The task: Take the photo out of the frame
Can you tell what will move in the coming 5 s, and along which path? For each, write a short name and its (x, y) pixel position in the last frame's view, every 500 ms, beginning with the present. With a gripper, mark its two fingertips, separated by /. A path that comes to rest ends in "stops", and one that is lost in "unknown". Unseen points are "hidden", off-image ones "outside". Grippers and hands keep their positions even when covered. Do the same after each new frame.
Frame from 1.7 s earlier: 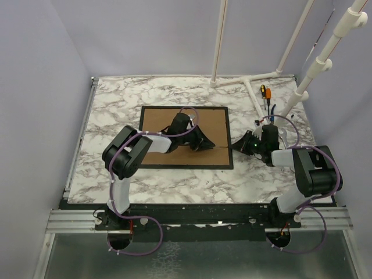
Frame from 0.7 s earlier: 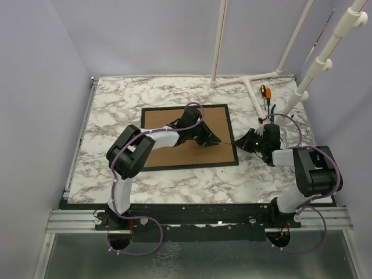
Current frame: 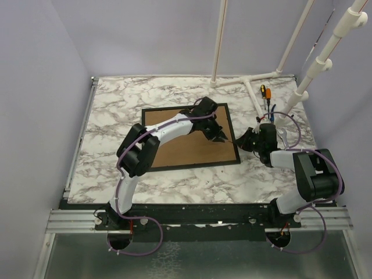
small clear-handled screwdriver: (224, 139) (214, 135) (204, 131) (187, 126) (186, 126) (187, 126) (190, 125) (195, 127) (198, 127) stops
robot's left gripper: (227, 140)/(228, 139) (236, 150)/(237, 150) (223, 141)/(223, 141) (193, 128)/(194, 127) (189, 126)/(190, 125) (191, 128)/(192, 127) (194, 125)/(195, 125) (200, 129)/(201, 128) (203, 130)/(204, 130) stops
robot's right gripper: (234, 142)/(235, 142) (232, 142)/(233, 142) (230, 139)/(236, 140) (252, 106)/(264, 111) (271, 114)/(281, 120) (243, 132)/(257, 138) (233, 137)/(248, 142) (231, 133)/(246, 138) (235, 132)/(251, 137) (236, 133)/(252, 140) (239, 134)/(254, 141)

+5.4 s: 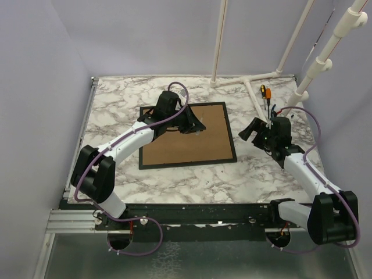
robot's right gripper: (240, 134)/(256, 141) (241, 133)/(256, 141) (242, 134)/(255, 142) (230, 129)/(240, 132) (228, 131)/(235, 132) (228, 134)/(231, 135) (223, 145)/(227, 146) (218, 150)/(221, 151) (214, 149)/(226, 152) (221, 140)/(237, 145) (220, 136)/(235, 141)

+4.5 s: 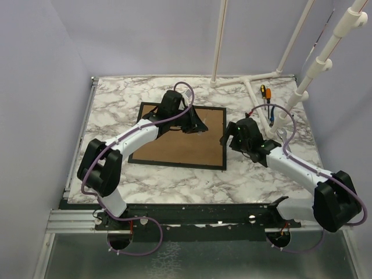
robot's right gripper: (222, 139)/(238, 144) (220, 136)/(235, 141) (220, 137)/(235, 141) (220, 137)/(235, 141) (225, 133)/(240, 139) (226, 133)/(241, 139) (227, 133)/(242, 139) (227, 132)/(241, 138) (227, 132)/(241, 138) stops

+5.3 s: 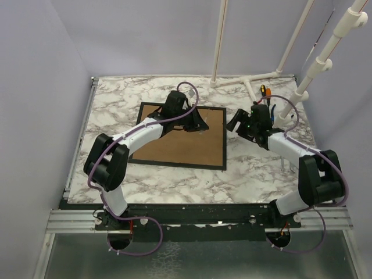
small clear-handled screwdriver: (203, 127) (204, 127) (204, 129) (209, 135) (216, 144) (217, 144) (219, 140) (221, 132) stops
robot's left gripper: (207, 128)/(208, 128) (208, 128)/(208, 128) (208, 130)/(209, 129) (219, 144)/(219, 144) (221, 148)/(222, 148) (222, 147)/(223, 147) (217, 141)/(225, 143) (223, 128)/(226, 130) (224, 127)/(227, 129) (224, 128)/(227, 129) (225, 130)/(227, 130)
robot's right gripper: (226, 127)/(238, 133) (223, 128)/(233, 134) (227, 122)/(238, 125) (223, 128)/(231, 127) (222, 131)/(226, 131) (224, 131)/(224, 131) (230, 129)/(230, 129) (231, 124)/(231, 124) (231, 124)/(231, 124) (233, 120)/(233, 120) (233, 120)/(233, 120)

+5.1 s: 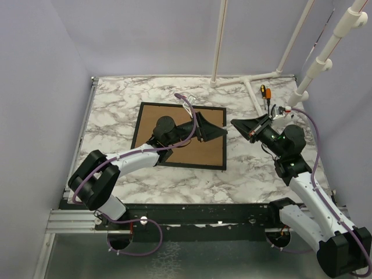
small clear-handled screwdriver: (221, 130) (221, 130) (221, 130) (222, 131) (219, 131) (213, 130) (208, 130) (203, 129) (203, 125) (208, 121) (205, 124)
robot's left gripper: (225, 130)/(227, 131) (225, 130)/(227, 130) (226, 129)/(228, 129) (226, 130)/(227, 130) (227, 130)/(227, 130) (220, 125)/(221, 125) (211, 131)/(211, 131) (203, 125)/(203, 125) (204, 123)/(204, 123) (209, 120)/(210, 120) (207, 121)/(208, 121)
robot's right gripper: (233, 120)/(233, 120) (233, 120)/(233, 120) (233, 122)/(233, 122) (233, 123)/(233, 123) (233, 123)/(233, 123) (238, 121)/(244, 127) (240, 112)/(250, 117) (234, 123)/(244, 128) (230, 125)/(239, 130) (232, 121)/(235, 123) (227, 120)/(231, 122)

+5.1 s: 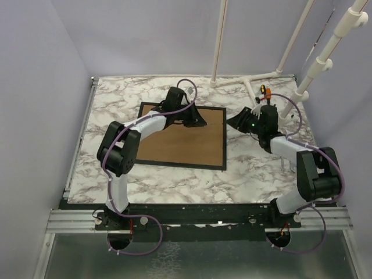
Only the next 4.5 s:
small clear-handled screwdriver: (205, 124) (199, 121) (196, 120) (196, 121) (201, 123) (207, 128) (208, 130) (206, 127) (203, 126) (202, 128)
robot's left gripper: (205, 123)/(205, 123) (197, 118)/(197, 118) (197, 118)/(198, 118) (197, 120)/(198, 119) (200, 120)/(200, 119) (207, 127)/(208, 127) (210, 131)/(210, 130) (209, 133)/(211, 129) (200, 128)/(203, 125) (201, 126)/(203, 128)
robot's right gripper: (227, 121)/(231, 122) (223, 119)/(231, 113) (228, 123)/(238, 111) (228, 129)/(237, 115) (227, 132)/(233, 117) (224, 133)/(228, 121) (223, 133)/(224, 130) (223, 131)/(223, 130) stops

